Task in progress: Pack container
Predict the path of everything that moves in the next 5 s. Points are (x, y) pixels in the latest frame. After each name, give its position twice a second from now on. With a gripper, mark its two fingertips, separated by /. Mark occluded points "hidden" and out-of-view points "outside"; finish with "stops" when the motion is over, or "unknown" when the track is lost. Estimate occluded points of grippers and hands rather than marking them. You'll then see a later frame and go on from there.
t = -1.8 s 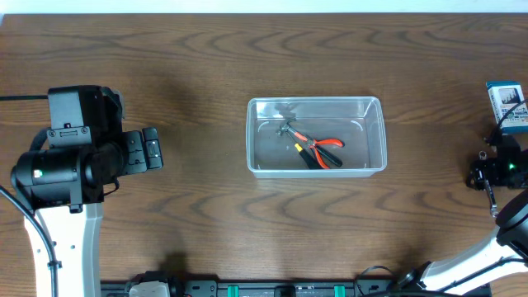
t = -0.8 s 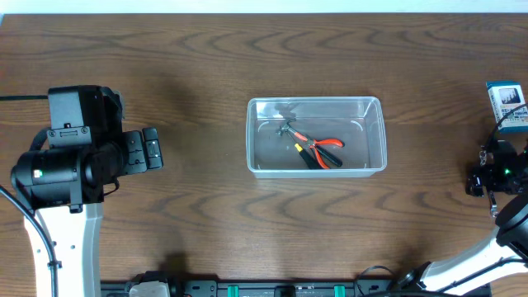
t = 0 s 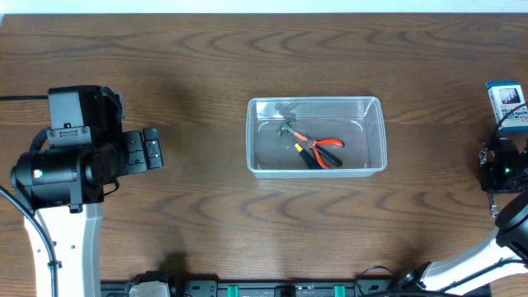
small metal wrench: (488, 184) (482, 151) (463, 111) (376, 97) (344, 127) (346, 142) (351, 141) stops
robot's right gripper: (488, 188)/(494, 188) (493, 179)/(496, 179) (460, 114)/(463, 113) (369, 96)/(372, 93) (337, 108)/(338, 105) (337, 111)/(344, 95) (406, 98)/(447, 88) (467, 100)/(512, 104) (525, 80)/outside (512, 101)/outside (517, 89)/outside

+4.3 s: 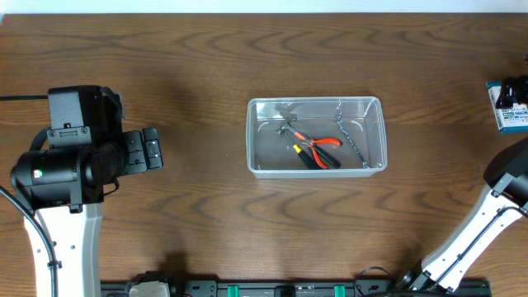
robot's right gripper: (501, 106)/outside (519, 95)/outside (516, 86)/outside (505, 92)/outside (505, 94)/outside (495, 103)/outside (496, 102)/outside (495, 103)/outside (490, 107)/(526, 108) stops

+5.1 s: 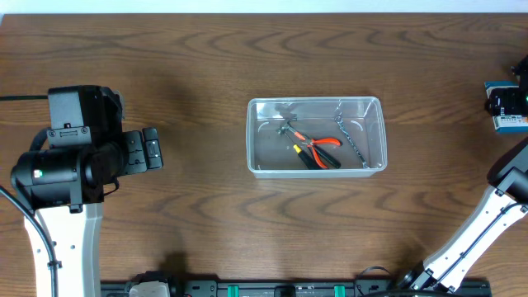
blue and white box: (506, 106) (505, 106) (506, 107) (507, 108) (507, 108) (507, 86) (497, 42) (422, 39) (349, 46) (331, 72) (327, 102)
robot's right gripper: (490, 107)/(526, 108) (492, 106)/(524, 107) (494, 108)/(526, 109) (497, 112)/(526, 109) (497, 112)/(526, 109) (498, 92)/(526, 86) (487, 48)/(519, 34) (406, 48)/(430, 28) (338, 65)/(355, 38) (320, 92)/(331, 63) (319, 126)/(327, 100)

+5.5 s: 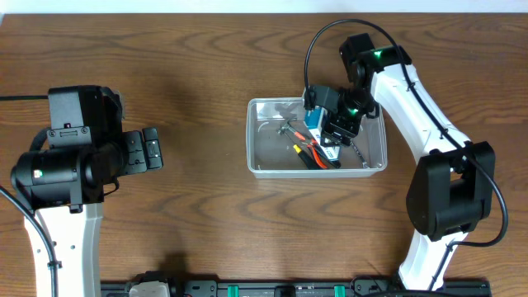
blue and white box: (323, 133) (316, 139) (299, 148) (293, 153) stops
robot's right gripper: (323, 145)/(330, 120) (323, 148)/(330, 124) (308, 160)/(314, 127) (310, 160)/(318, 129) (327, 119)/(345, 78) (370, 127)/(407, 71) (383, 163)/(424, 108) (425, 198)/(493, 148) (420, 151)/(493, 120) (383, 156)/(439, 132) (379, 172)/(435, 152)

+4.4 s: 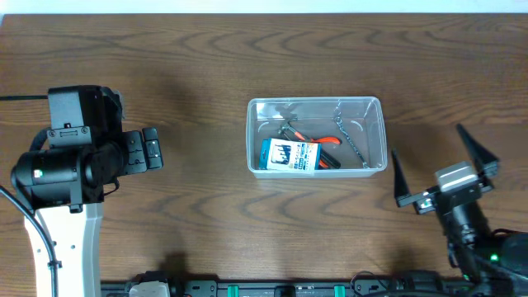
robot's left gripper: (99, 151)/(151, 145) (99, 151)/(151, 145) (99, 151)/(151, 145) (99, 151)/(151, 145) (99, 151)/(151, 145) (99, 151)/(151, 145) (99, 151)/(151, 145) (99, 151)/(151, 145) (87, 171)/(144, 163) (74, 178)/(134, 166) (105, 169)/(159, 166)
robot's right gripper: (391, 150)/(451, 125) (379, 169)/(435, 148) (383, 166)/(439, 150) (389, 158)/(443, 150) (380, 163)/(429, 154) (376, 170)/(422, 159) stops

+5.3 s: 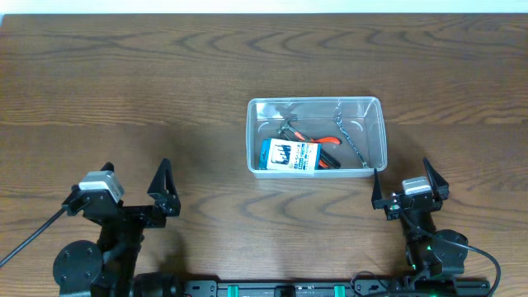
robot's left gripper: (114, 161)/(165, 158) (119, 161)/(169, 161) (123, 153)/(171, 155) (128, 158)/(173, 156) (139, 167)/(181, 164) stops

